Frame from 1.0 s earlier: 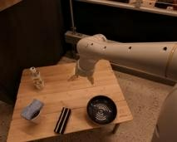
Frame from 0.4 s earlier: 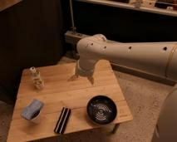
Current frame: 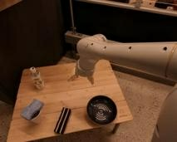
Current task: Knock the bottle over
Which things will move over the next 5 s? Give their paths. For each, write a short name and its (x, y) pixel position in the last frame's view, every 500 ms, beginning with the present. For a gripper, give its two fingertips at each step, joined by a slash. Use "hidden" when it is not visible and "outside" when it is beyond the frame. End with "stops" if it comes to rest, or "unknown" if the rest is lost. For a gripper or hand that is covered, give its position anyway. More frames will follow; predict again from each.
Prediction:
robot's right gripper: (89, 83)/(68, 82) (89, 83)/(68, 82) (89, 83)/(68, 82) (89, 82)/(68, 80) (91, 69)/(71, 68) (86, 63)/(71, 60) (73, 60)/(69, 59) (67, 57)/(66, 57) (63, 54)/(62, 53) (57, 54)/(56, 54) (50, 57)/(49, 57)

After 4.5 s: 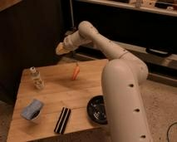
small clear plastic bottle: (37, 79) (37, 79) (37, 79) (37, 79) (37, 79) (37, 79) (37, 79) (37, 80) (36, 79) (36, 75) (34, 72)
robot's right gripper: (57, 54)/(56, 54) (50, 57)/(49, 57) (46, 59)/(45, 59) (41, 59)/(41, 59) (38, 59)/(38, 59) (35, 62)/(34, 62) (31, 65)/(31, 65) (31, 71)/(30, 71) (41, 71)/(41, 72) (53, 71)/(52, 72) (51, 70)/(50, 70)

